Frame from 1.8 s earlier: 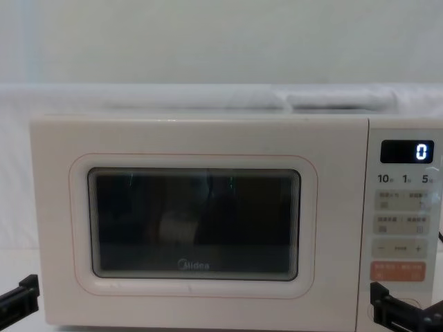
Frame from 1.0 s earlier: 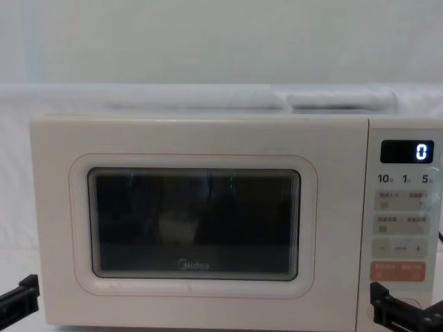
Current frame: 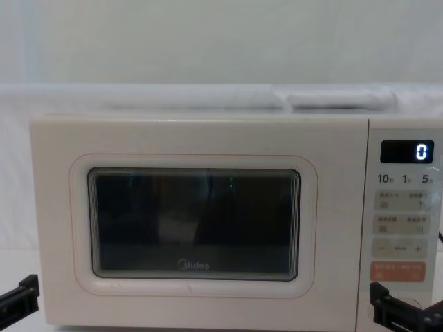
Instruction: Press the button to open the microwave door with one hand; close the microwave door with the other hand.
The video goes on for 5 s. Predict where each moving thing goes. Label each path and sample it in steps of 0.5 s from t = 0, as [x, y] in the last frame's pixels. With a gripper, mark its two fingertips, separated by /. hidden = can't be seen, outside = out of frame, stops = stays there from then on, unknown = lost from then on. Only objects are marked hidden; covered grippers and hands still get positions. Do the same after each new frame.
right gripper: [374, 292]/[442, 286] [388, 290]/[436, 286] [402, 288]/[428, 285] [412, 288]/[422, 287] [411, 298]/[420, 296] [409, 307]/[418, 306] [402, 310]/[411, 309] [396, 311]/[405, 310] stops

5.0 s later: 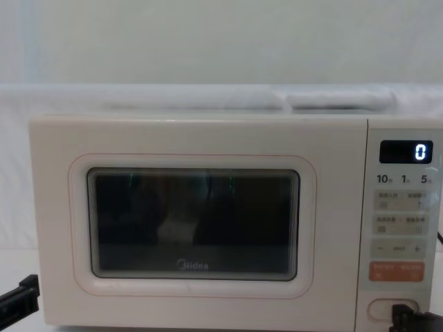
microwave door: [199, 222] [195, 222] [200, 230] [133, 236] [44, 237] [31, 237] stops
right gripper: [395, 313]/[404, 313] [389, 309]/[398, 309] [382, 307]/[392, 307] [388, 308]/[398, 307] [413, 318]/[423, 317] outside outside [441, 311]/[442, 311] stops

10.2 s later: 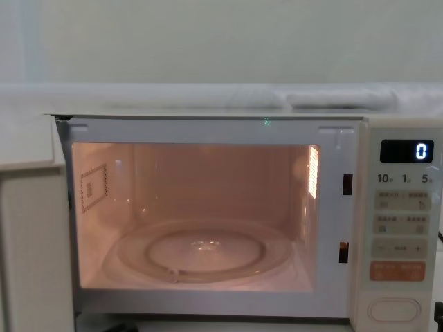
microwave door: [32, 237] [32, 237] [32, 237] [33, 237] [48, 238] [114, 239] [165, 240] [189, 237] [199, 234] [202, 231] [204, 229]
left gripper: outside outside outside outside outside [65, 183]/[55, 180] [122, 176]/[113, 173] [155, 179]/[146, 176] [177, 183]/[168, 180] [196, 170]/[187, 168] [210, 160]/[201, 158]

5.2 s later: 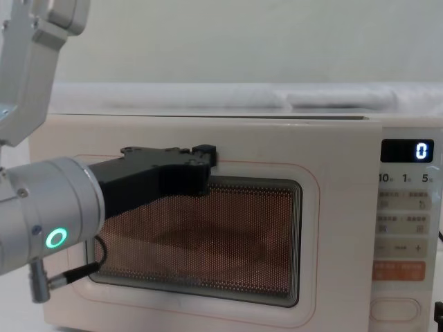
microwave door: [205, 228] [204, 226] [203, 224] [203, 223] stops
left gripper: [214, 156]/[205, 154] [216, 154]/[207, 152] [210, 154]/[201, 152] [210, 154]/[201, 153] [212, 153]/[203, 152] [211, 153]/[203, 151] [210, 151]/[201, 150] [172, 173]/[163, 171] [125, 209]/[115, 207] [88, 260]/[78, 257] [79, 282]/[68, 279]

